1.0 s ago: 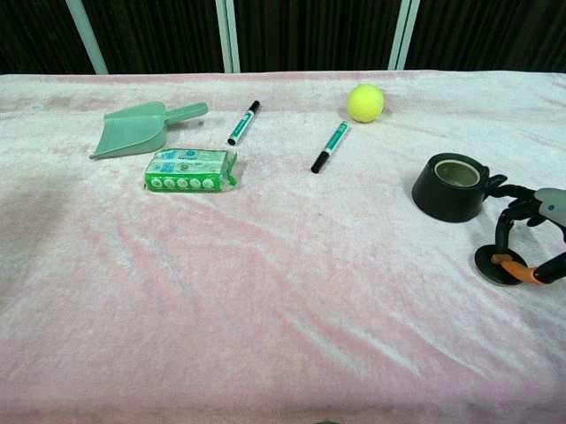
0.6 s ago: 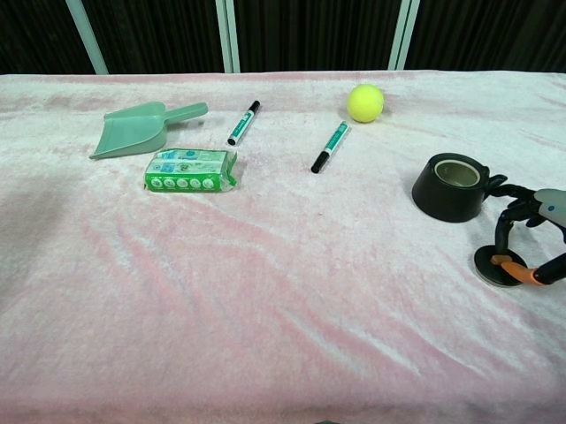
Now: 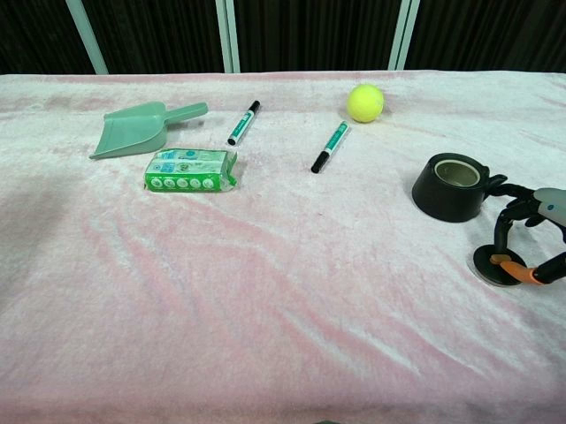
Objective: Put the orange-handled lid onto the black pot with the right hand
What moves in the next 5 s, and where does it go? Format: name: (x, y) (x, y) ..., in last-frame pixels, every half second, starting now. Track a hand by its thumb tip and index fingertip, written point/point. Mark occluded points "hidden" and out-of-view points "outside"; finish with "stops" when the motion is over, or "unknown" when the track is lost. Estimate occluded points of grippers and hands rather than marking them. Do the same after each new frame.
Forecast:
black lid with orange handle: (500, 265) (501, 249) (547, 175) (514, 140) (474, 147) (462, 158) (463, 166) (460, 170) stops
right robot hand: (502, 263)/(500, 252) (504, 247)/(502, 235) (554, 171)/(552, 159) (518, 134)/(516, 124) (476, 141)/(475, 133) (463, 152)/(463, 145) (464, 160)/(463, 153) (462, 164)/(462, 157) (457, 164)/(457, 158) (458, 168)/(455, 149) (464, 174)/(453, 124)

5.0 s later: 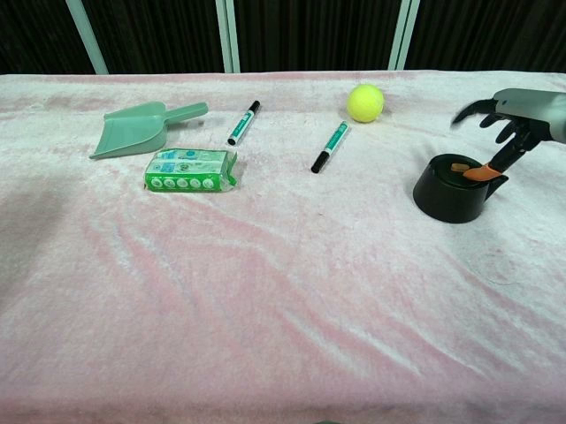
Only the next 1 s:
right robot hand: (464, 174)/(453, 124) (510, 130)/(506, 45) outside

